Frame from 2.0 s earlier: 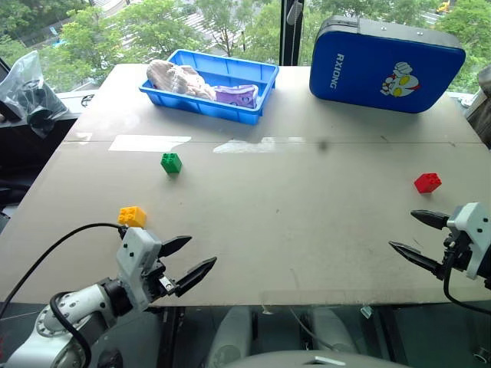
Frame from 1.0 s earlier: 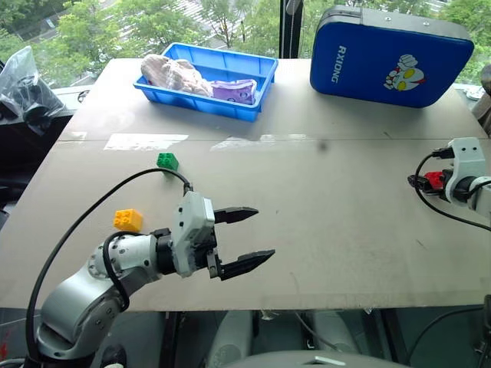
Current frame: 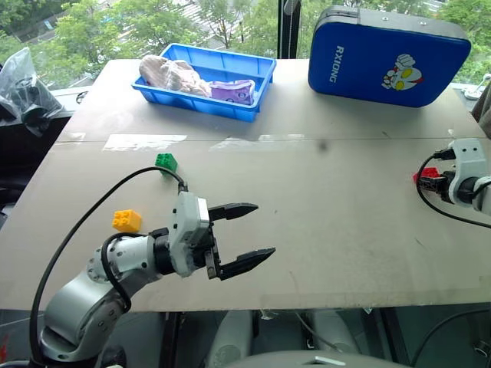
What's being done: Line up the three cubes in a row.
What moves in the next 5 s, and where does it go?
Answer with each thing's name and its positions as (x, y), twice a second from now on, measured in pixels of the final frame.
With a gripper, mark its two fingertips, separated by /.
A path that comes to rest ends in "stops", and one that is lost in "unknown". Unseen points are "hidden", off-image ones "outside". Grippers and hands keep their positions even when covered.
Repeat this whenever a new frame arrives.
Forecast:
red toy block: (426, 177) (373, 183) (322, 198) (310, 201) stops
green toy block: (166, 163) (164, 165) (163, 165) (161, 166) (167, 163) (168, 162) (168, 157) (170, 155) (170, 155) (204, 159) (259, 199)
left gripper: (259, 206)/(276, 248) (241, 211)/(259, 253) (224, 217)/(241, 262) (217, 212)/(238, 249) (162, 200)/(190, 217) (137, 164)/(170, 171) (149, 156)/(186, 162) (157, 153)/(186, 156) (164, 154)/(178, 154) (202, 156)/(215, 161) (261, 192)/(267, 208)
right gripper: (431, 173)/(415, 180) (376, 177)/(368, 189) (321, 189)/(322, 207) (310, 180)/(314, 211) (323, 182)/(318, 222) (326, 172)/(314, 214) (331, 167)/(314, 211) (333, 165)/(315, 210) (334, 165)/(315, 210) (338, 173)/(320, 215) (354, 199)/(339, 244)

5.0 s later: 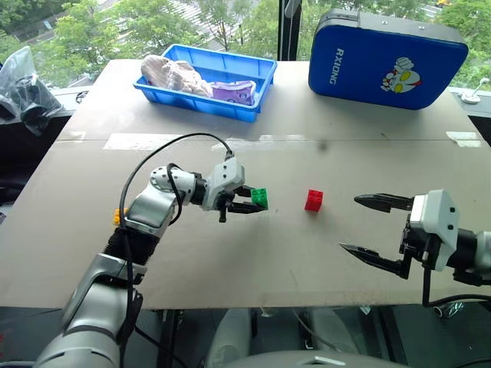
yellow toy block: (127, 219) (128, 219) (129, 218) (129, 218) (128, 218) (132, 215) (132, 216) (147, 209) (180, 198) (216, 195) (214, 198)
left gripper: (261, 192)/(267, 208) (261, 199)/(265, 215) (262, 193)/(266, 208) (234, 191)/(244, 203) (164, 192)/(189, 199) (114, 204)/(151, 205) (115, 213)/(147, 214) (141, 207)/(161, 210) (178, 196)/(192, 203) (217, 190)/(224, 205) (216, 191)/(220, 208)
right gripper: (354, 199)/(339, 244) (356, 204)/(341, 250) (359, 203)/(343, 249) (356, 200)/(341, 245) (342, 196)/(330, 242) (330, 193)/(321, 240) (333, 193)/(325, 240) (334, 193)/(327, 243) (337, 193)/(327, 244) (348, 189)/(328, 238) (351, 193)/(330, 242)

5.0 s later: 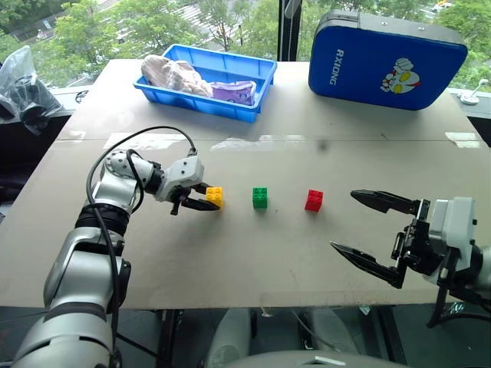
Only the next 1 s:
left gripper: (216, 191)/(220, 208) (215, 191)/(218, 209) (207, 186)/(210, 215)

